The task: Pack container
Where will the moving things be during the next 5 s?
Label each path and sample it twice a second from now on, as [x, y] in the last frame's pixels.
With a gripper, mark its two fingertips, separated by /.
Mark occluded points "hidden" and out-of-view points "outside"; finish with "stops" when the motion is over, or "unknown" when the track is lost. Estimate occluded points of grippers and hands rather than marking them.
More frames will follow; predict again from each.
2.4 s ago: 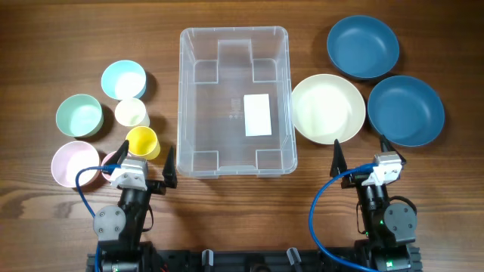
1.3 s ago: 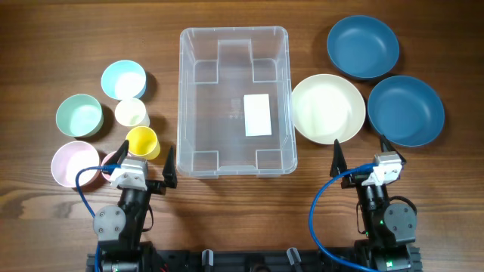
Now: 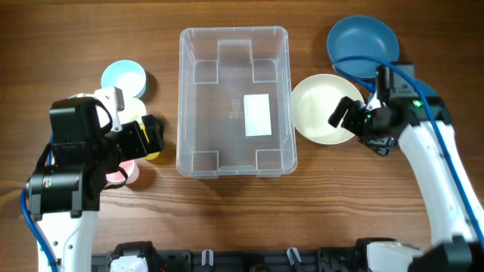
large cream bowl: [328, 109] [326, 107] [323, 106] [320, 94] [326, 38] [244, 61] [233, 77] [231, 85] [225, 91] stops
robot's right gripper: [332, 121]/[364, 141] [331, 132]/[352, 154] [339, 137]/[342, 141] [340, 136]/[340, 136] [365, 71]/[365, 71] [267, 61]/[267, 61] [263, 58]/[266, 58] [259, 52]/[283, 52] [439, 87]/[461, 123] [414, 133]/[424, 152] [412, 148]/[413, 149]

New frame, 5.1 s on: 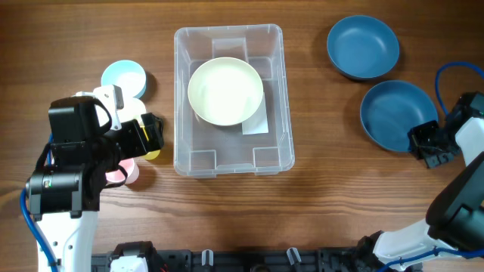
large dark blue bowl: [399, 116] [325, 37] [259, 68] [236, 82] [230, 87] [225, 91] [225, 91] [225, 91] [225, 91] [225, 91] hidden
large dark blue bowl: [363, 47] [363, 47] [363, 47] [363, 47] [363, 47] [362, 47] [360, 49] [365, 13] [232, 71] [226, 88] [226, 88]
robot's left gripper: [121, 130]/[160, 122] [121, 130]/[160, 122] [121, 130]/[161, 122] [121, 130]/[160, 122] [123, 132]/[162, 122] [123, 133]/[162, 123] [123, 133]/[162, 123] [123, 133]/[162, 123] [123, 133]/[162, 123] [124, 134]/[162, 125] [103, 94]/[142, 78]
robot's right gripper: [411, 151]/[411, 151] [379, 46]/[379, 46] [272, 64]/[273, 64] [275, 45]/[301, 46] [376, 55]/[391, 76] [373, 68]/[385, 84] [379, 75]/[380, 77] [406, 27]/[406, 27] [259, 80]/[259, 80] [317, 35]/[364, 40] [399, 47]/[436, 69]

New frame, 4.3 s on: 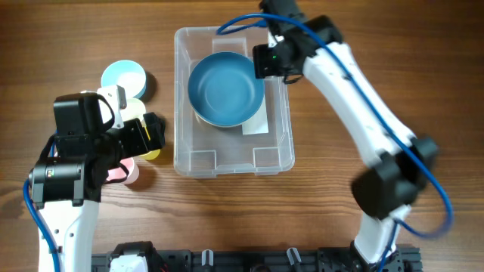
cream cup: [132, 114] [132, 114] [132, 114] [132, 114] [132, 114] hidden hidden [258, 144] [258, 145] [257, 143] [258, 141]
robot's left gripper: [123, 133]/[162, 123] [91, 106]/[134, 89] [126, 112]/[158, 98] [140, 111]/[153, 105] [145, 109]/[148, 108] [146, 105]/[146, 105] [242, 106]/[242, 106] [275, 145]/[275, 145] [274, 147]/[274, 147] [266, 141]/[275, 145] [247, 100]/[268, 108]
robot's right gripper: [260, 66]/[288, 63] [407, 40]/[446, 63] [397, 48]/[434, 70] [397, 48]/[434, 70] [397, 48]/[434, 70] [415, 51]/[451, 76] [436, 57]/[470, 85] stops

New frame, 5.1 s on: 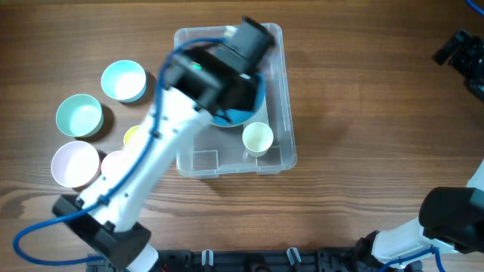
large dark blue bowl: [227, 88] [227, 88] [227, 88] [226, 79] stops
yellow cup: [141, 142] [141, 142] [141, 142] [141, 142] [141, 142] [141, 142] [139, 140] hidden hidden [254, 131] [254, 131]
robot's left gripper: [229, 90]/[239, 92] [222, 130]/[222, 130] [232, 132]/[232, 132] [225, 121]/[226, 121] [166, 108]/[190, 108] [137, 140]/[157, 131] [155, 136]/[155, 136] [217, 101]/[217, 101] [264, 130]/[266, 131] [186, 109]/[230, 113] [113, 160]/[148, 136]

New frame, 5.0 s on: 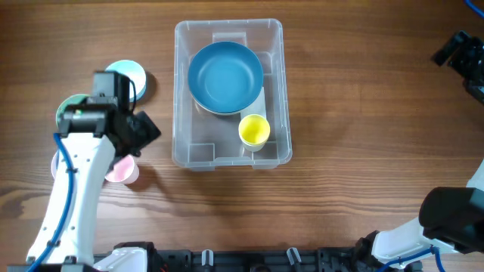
pink cup: [120, 167] [123, 171] [121, 155] hidden [253, 132] [253, 130] stops
small light blue bowl: [124, 81] [124, 81] [124, 81] [124, 81] [124, 81] hidden [124, 81] [123, 75] [122, 68] [176, 112] [210, 136]
robot's left gripper: [113, 160]/[148, 136] [128, 171]/[147, 156] [135, 164]/[135, 164] [228, 97]/[228, 97] [255, 118]/[269, 122] [180, 88]/[221, 87] [126, 79]/[155, 65] [145, 93]/[148, 92] [148, 55]/[148, 55] [231, 124]/[231, 124] [220, 134]/[237, 139]

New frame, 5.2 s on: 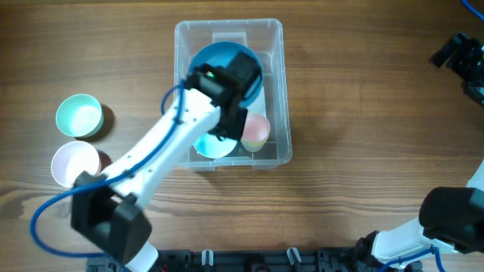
small mint green bowl: [79, 116] [79, 116] [79, 116] [85, 128] [145, 86] [197, 129] [205, 131] [213, 136] stops
small pale pink bowl: [76, 164] [76, 164] [76, 164] [73, 232] [73, 232] [73, 232] [73, 232] stops
robot's left gripper: [212, 128]/[233, 133] [63, 102]/[91, 82] [95, 116]/[110, 106] [106, 118]/[106, 118] [172, 76]/[172, 76] [223, 129]/[223, 129] [222, 128]/[237, 131] [93, 129]/[127, 90] [68, 217]/[60, 173] [76, 231]/[65, 198] [72, 213]/[70, 196]

